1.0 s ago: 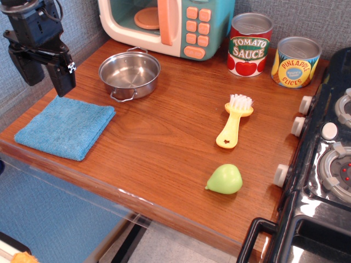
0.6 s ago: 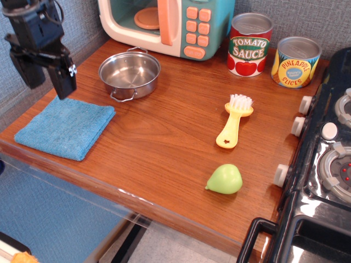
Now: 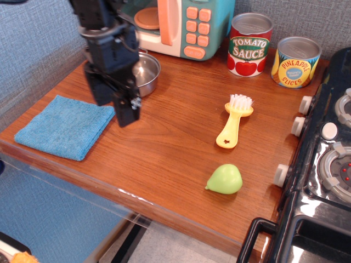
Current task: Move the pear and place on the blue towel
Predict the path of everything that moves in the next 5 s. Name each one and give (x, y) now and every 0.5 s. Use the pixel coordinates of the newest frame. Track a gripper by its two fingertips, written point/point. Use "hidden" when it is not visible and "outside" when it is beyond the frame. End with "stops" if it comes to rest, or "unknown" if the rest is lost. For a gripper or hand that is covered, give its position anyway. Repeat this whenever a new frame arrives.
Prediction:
green pear: (225, 180) (225, 182) (222, 192) (216, 205) (210, 210) (204, 211) (201, 211) (202, 208) (202, 205) (206, 204) (179, 187)
black robot gripper: (103, 102)/(128, 123) (186, 131)/(205, 162) (220, 160)/(239, 197) (232, 172)/(251, 210) (217, 181)/(236, 220) (199, 192)/(219, 232) (190, 197)/(209, 237) (193, 193)/(213, 231) (199, 188)/(219, 225) (205, 195)/(221, 222) (179, 178)/(198, 203)

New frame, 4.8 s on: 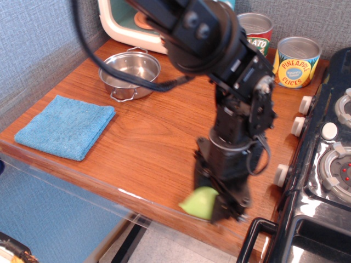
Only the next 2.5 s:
green pear: (201, 203) (147, 163) (94, 122) (62, 114) (65, 123) (68, 130)
black robot gripper: (202, 193)/(219, 221) (145, 156)/(166, 176) (88, 118)/(113, 130) (55, 107)/(83, 117) (63, 104)/(93, 119) (70, 102)/(102, 119)

